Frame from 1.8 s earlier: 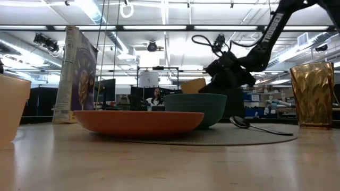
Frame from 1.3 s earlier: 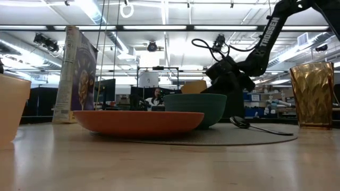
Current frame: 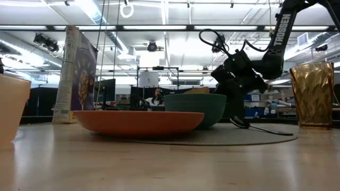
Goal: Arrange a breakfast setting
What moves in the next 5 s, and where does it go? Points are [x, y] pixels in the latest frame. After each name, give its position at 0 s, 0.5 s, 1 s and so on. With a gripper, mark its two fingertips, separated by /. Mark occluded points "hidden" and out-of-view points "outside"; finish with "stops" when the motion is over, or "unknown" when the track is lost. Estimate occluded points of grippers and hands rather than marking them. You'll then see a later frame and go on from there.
orange cup: [200, 103] [200, 103] [201, 103] [203, 105] [204, 96] [203, 105] [205, 106] stops
robot's right gripper: [200, 102]/[196, 104] [200, 102]/[196, 105] [200, 104]/[197, 107] [203, 96]/[200, 100] [202, 77]/[201, 81] [200, 95]/[199, 98] [206, 98]/[205, 102] [217, 112]/[216, 114] [232, 98]/[230, 101] [228, 44]/[225, 55] outside/[209, 3]

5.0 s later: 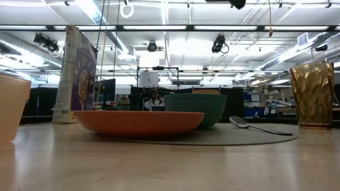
red apple: hidden hidden hidden hidden hidden hidden hidden [26, 25] [116, 66] [135, 103] [142, 102]
robot's left gripper: outside outside outside outside outside outside outside [0, 3]/outside [96, 59]/[95, 59] [120, 95]/[120, 95] [130, 90]/[130, 90]
robot's right gripper: outside/[209, 3] outside outside outside outside outside outside outside outside outside outside/[209, 6]

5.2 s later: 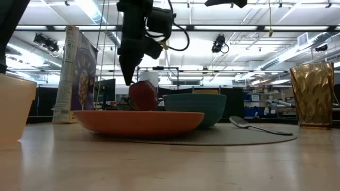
red apple: [143, 97] [139, 108] [142, 109] [145, 109] [148, 109] [146, 110] [145, 111] [146, 111] stops
robot's left gripper: [127, 85]/[127, 85] [126, 96]/[126, 96] [130, 97]/[132, 96] [137, 96]/[140, 95] [149, 84]/[151, 83] [145, 65]/[145, 62] [141, 86]/[136, 87] [141, 104]/[131, 107] [150, 104]/[138, 109] [155, 104]/[142, 110] [158, 110]/[146, 116]
robot's right gripper: outside/[208, 6] outside/[205, 5] outside/[206, 3] outside/[206, 3] outside/[206, 3] outside/[209, 5] outside outside outside stops

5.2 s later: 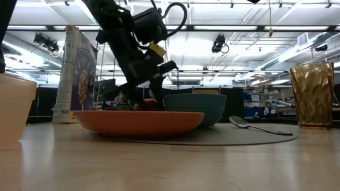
red apple: [148, 111] [148, 102] [148, 92] [151, 90] [152, 100] [152, 105] [152, 107] stops
robot's left gripper: [162, 108]/[151, 114] [157, 110]/[155, 111] [157, 85]/[157, 86] [162, 69]/[162, 69] [157, 81]/[158, 81] [160, 91]/[160, 91] [159, 91]/[160, 91] [157, 87]/[159, 87] [152, 47]/[153, 45] [147, 16]/[147, 9] outside
robot's right gripper: outside outside/[219, 0] outside/[219, 0] outside outside/[217, 0] outside/[216, 1] outside outside outside outside outside

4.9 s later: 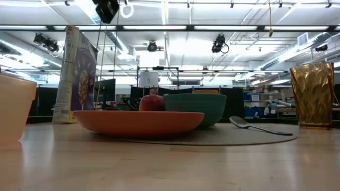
robot's left gripper: outside outside outside outside outside outside outside outside outside outside [114, 10]/[114, 5]
robot's right gripper: outside outside outside outside [176, 43]/[181, 47] [146, 90]/[151, 94] [154, 77]/[173, 90] [185, 18]/[189, 34] [237, 16]/[237, 17] [261, 15]/[258, 18] [258, 18]/[256, 20]

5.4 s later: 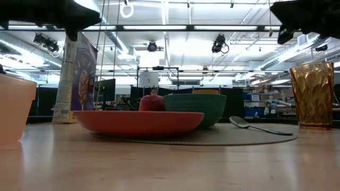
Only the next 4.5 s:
robot's left gripper: [102, 19]/[100, 14] [93, 29]/[91, 25] [92, 48]/[90, 45] [92, 54]/[91, 51] [93, 49]/[91, 47] stops
robot's right gripper: [272, 7]/[270, 10] [274, 21]/[271, 24] [265, 47]/[264, 49] stops

